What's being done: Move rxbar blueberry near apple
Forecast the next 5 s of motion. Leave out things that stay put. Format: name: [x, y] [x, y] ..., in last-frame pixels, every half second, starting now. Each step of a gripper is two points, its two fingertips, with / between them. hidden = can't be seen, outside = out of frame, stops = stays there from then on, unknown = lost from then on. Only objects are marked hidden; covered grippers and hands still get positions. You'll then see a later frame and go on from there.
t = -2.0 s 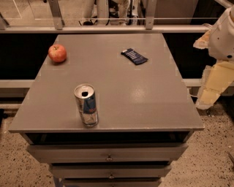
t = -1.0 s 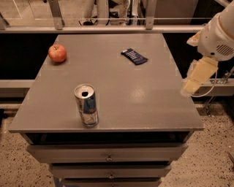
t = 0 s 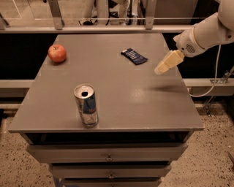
robot gripper with yellow fingers: [157, 72]/[174, 39] [150, 70]/[169, 41] [144, 68]/[164, 42] [137, 65]/[158, 41] [127, 61]/[148, 39] [124, 62]/[144, 43] [123, 62]/[139, 47] [124, 61]/[137, 48] [124, 60]/[135, 49] [125, 58]/[134, 50] [126, 57]/[132, 51]

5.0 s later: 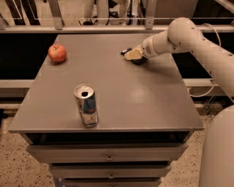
dark blue snack bar: [135, 57] [134, 57] [134, 57] [134, 53] [137, 34] [131, 37] [122, 36] [112, 38] [103, 46] [96, 50] [91, 53]
robot gripper with yellow fingers: [126, 57]/[132, 51] [126, 57]/[131, 51] [127, 57]/[131, 51] [127, 54]/[131, 47] [129, 35]/[136, 25] [124, 38]/[130, 28] [114, 37]/[121, 27] [104, 39]/[110, 29] [96, 47]/[101, 38] [89, 51]/[94, 42] [84, 54]/[89, 45]

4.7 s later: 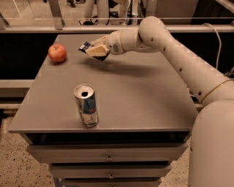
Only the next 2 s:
dark blue snack bar: [94, 51] [90, 54] [85, 56] [83, 58] [84, 63]
robot gripper with yellow fingers: [87, 52]/[92, 43] [83, 54]/[87, 46] [79, 57]/[83, 48] [75, 60]/[82, 48] [73, 66]/[87, 43]

